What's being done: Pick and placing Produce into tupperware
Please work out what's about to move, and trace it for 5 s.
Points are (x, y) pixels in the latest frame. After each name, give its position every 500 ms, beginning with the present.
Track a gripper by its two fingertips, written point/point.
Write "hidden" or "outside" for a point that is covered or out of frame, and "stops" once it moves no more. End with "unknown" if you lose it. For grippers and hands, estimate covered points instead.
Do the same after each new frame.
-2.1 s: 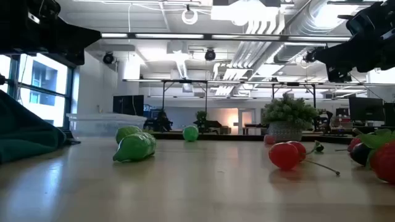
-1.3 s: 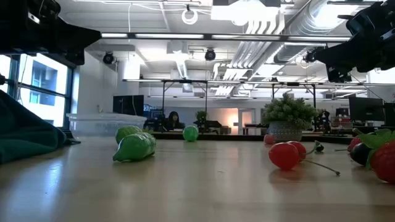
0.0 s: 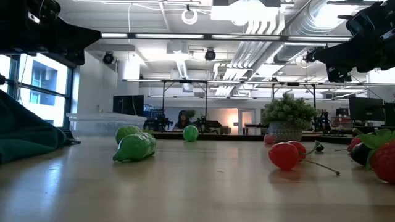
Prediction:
clear plastic tupperware: (107, 126) (107, 126) (107, 126) (107, 126) (107, 126) (109, 126) (117, 127) (126, 127) (142, 128) (169, 129) (188, 129)
strawberry with large leaves: (145, 137) (145, 137) (145, 137) (145, 137) (145, 137) (146, 137) (149, 137) (153, 138) (162, 139) (179, 140) (192, 141)
robot's left gripper: (101, 35)/(101, 35) (101, 23)/(101, 23) (100, 8)/(100, 8) outside outside (136, 54)/(136, 54) (126, 108)/(127, 108) (135, 124)/(135, 124) (165, 122)/(165, 122) (183, 115)/(183, 115) (197, 113)/(197, 113)
robot's right gripper: (314, 58)/(314, 58) (307, 60)/(307, 60) (303, 63)/(303, 63) outside outside outside (313, 8)/(313, 8) (311, 13)/(311, 13) (312, 10)/(312, 10) (314, 6)/(314, 6) (316, 4)/(316, 4)

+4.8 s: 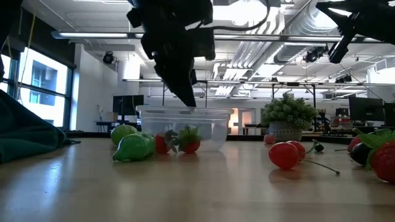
clear plastic tupperware: (185, 129) (192, 128) (191, 128) (186, 129) (185, 129) (190, 129) (194, 129) stops
strawberry with large leaves: (189, 141) (195, 142) stops
robot's left gripper: (193, 109)/(193, 109) (199, 114)/(199, 114) (180, 121)/(180, 121) (190, 118)/(190, 118) (211, 114)/(211, 114) (224, 119)/(224, 119) (228, 115)/(228, 115) (208, 72)/(208, 72) (166, 43)/(166, 43) (144, 48)/(144, 48) (124, 27)/(124, 27)
robot's right gripper: (315, 5)/(315, 5) (315, 5)/(315, 5) (315, 6)/(315, 6) (315, 8)/(315, 8) (314, 9)/(314, 9) (314, 11)/(314, 11) (314, 11)/(314, 11) (314, 10)/(314, 10) (315, 9)/(315, 9) (315, 9)/(315, 9) (313, 11)/(311, 14)

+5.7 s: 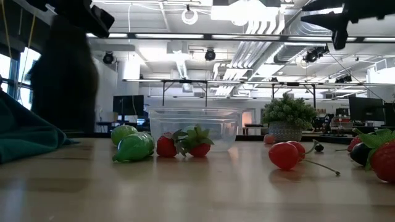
robot's right gripper: (298, 11)/(298, 19) (243, 21)/(245, 26) (197, 49)/(204, 55) (185, 85)/(194, 90) (184, 110)/(193, 115) (185, 112)/(202, 116) (183, 118)/(202, 123) (181, 130)/(200, 135) (182, 130)/(201, 135) (183, 135)/(202, 139) (187, 136)/(202, 139)

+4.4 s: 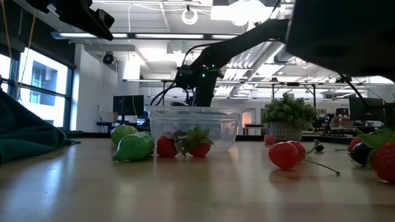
round green sprout: (191, 133) (191, 133) (191, 129) (191, 117) (188, 57) (184, 17) (189, 83) (193, 119) (193, 128) (193, 131) (192, 131)
robot's right gripper: (183, 136)/(202, 140) (186, 136)/(202, 139) (188, 137)/(202, 139) (185, 121)/(198, 125) (180, 54)/(189, 64) (177, 5)/(185, 17) (182, 88)/(191, 95) (183, 121)/(192, 127) (183, 127)/(192, 133) (182, 126)/(192, 133) (175, 102)/(186, 111)

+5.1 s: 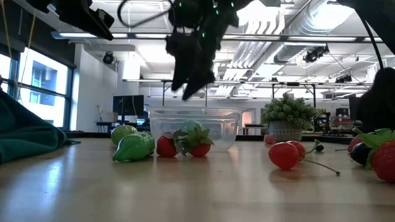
dark red berry: (357, 147) (357, 147) (357, 147) (357, 147) (357, 147) (357, 147) (357, 147) (357, 147) (358, 147) (318, 104) (252, 34)
robot's right gripper: (173, 89)/(183, 98) (189, 34)/(197, 45) (279, 57)/(293, 68) (340, 102)/(348, 107) (357, 127)/(363, 132) (362, 143)/(364, 145) (366, 151)/(367, 152) (363, 150)/(365, 152) (365, 150)/(367, 151) (336, 117)/(339, 119) (244, 20)/(248, 28)

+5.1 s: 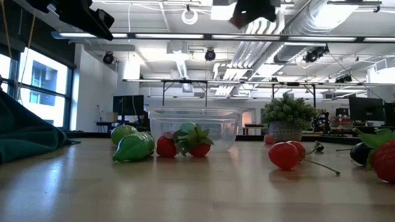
dark red berry: (238, 20) (209, 97) (204, 134) (204, 136) stops
robot's right gripper: (231, 19)/(235, 27) (204, 101)/(208, 104) (200, 134)/(204, 136) (199, 134)/(203, 136) (198, 128)/(202, 131) (208, 65)/(215, 69) (241, 75)/(253, 75) (246, 124)/(259, 128) (261, 126)/(274, 129) (262, 134)/(275, 136) (262, 136)/(275, 139)

